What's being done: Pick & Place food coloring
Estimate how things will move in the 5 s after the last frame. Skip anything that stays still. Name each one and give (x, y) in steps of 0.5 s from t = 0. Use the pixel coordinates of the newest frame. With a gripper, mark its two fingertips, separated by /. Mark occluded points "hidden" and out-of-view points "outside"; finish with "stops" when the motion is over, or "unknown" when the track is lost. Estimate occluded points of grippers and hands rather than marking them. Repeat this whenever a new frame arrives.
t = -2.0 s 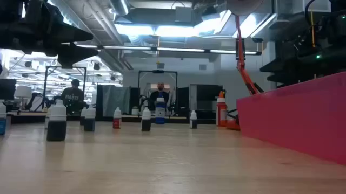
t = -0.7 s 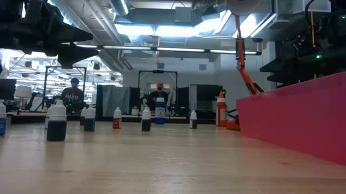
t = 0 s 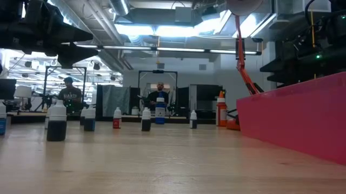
robot's left gripper: (98, 53)/(94, 38) (98, 53)/(94, 38) (98, 53)/(94, 38) (98, 53)/(94, 38) (98, 53)/(94, 38) (98, 53)/(94, 38) (98, 53)/(94, 38) (98, 53)/(94, 38) (98, 55)/(94, 38) (98, 56)/(94, 37) (95, 28)/(80, 6)

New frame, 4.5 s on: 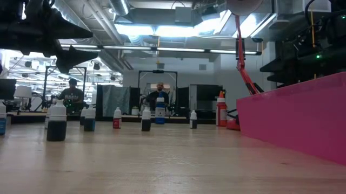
robot's left gripper: (98, 56)/(94, 37) (95, 28)/(80, 6) (100, 19)/(97, 5) (103, 35)/(111, 25) (101, 64)/(113, 62) (88, 82)/(98, 86) (81, 98)/(89, 104) (81, 111)/(88, 117) (82, 113)/(88, 119) (83, 114)/(86, 118) (85, 115)/(86, 116)

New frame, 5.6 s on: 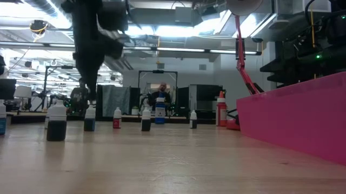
small dark food coloring bottle: (92, 92) (99, 51) (151, 41) (215, 57) hidden hidden hidden hidden hidden hidden hidden
robot's left gripper: (93, 91)/(93, 90) (100, 51)/(100, 48) (152, 41)/(154, 39) (214, 58)/(217, 55) (243, 70)/(247, 68) (257, 89)/(261, 87) (257, 106)/(261, 105) (256, 109)/(260, 108) (245, 113)/(248, 113) stops

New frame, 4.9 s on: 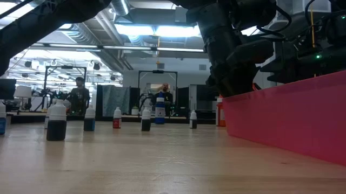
small dark food coloring bottle: (193, 120) (193, 120) (193, 120) (193, 120) (193, 120) (193, 120) (193, 120) (193, 120) (198, 92) (212, 81) (232, 84)
robot's left gripper: (243, 114)/(249, 113) (239, 109)/(247, 108) (240, 72)/(250, 66) (201, 80)/(212, 77) (189, 96)/(200, 97) (189, 112)/(200, 114) (189, 117)/(198, 120) (193, 117)/(195, 118) (197, 93)/(199, 93) (211, 53)/(213, 51) (233, 50)/(236, 47)

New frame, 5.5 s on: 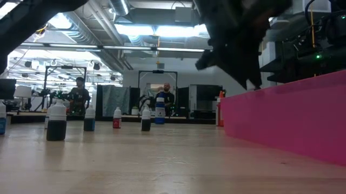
robot's left gripper: (251, 88)/(256, 86) (251, 110)/(256, 109) (253, 114)/(260, 112) (252, 112)/(264, 108) (249, 92)/(262, 85) (213, 80)/(221, 76) (186, 64)/(190, 60) (185, 45)/(186, 38) (189, 15)/(192, 4) (174, 6)/outside (151, 35)/(153, 25)

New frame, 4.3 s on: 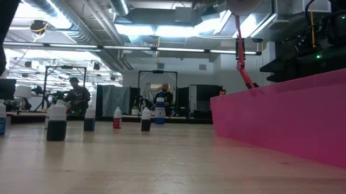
robot's left gripper: outside (161, 19)/(162, 8) (137, 48)/(139, 39) (117, 73)/(118, 68) (109, 93)/(103, 93) (111, 111)/(104, 111) (114, 117)/(108, 116) (114, 123)/(109, 123) (117, 126)/(111, 126) (118, 125)/(112, 125) (121, 127)/(116, 127)

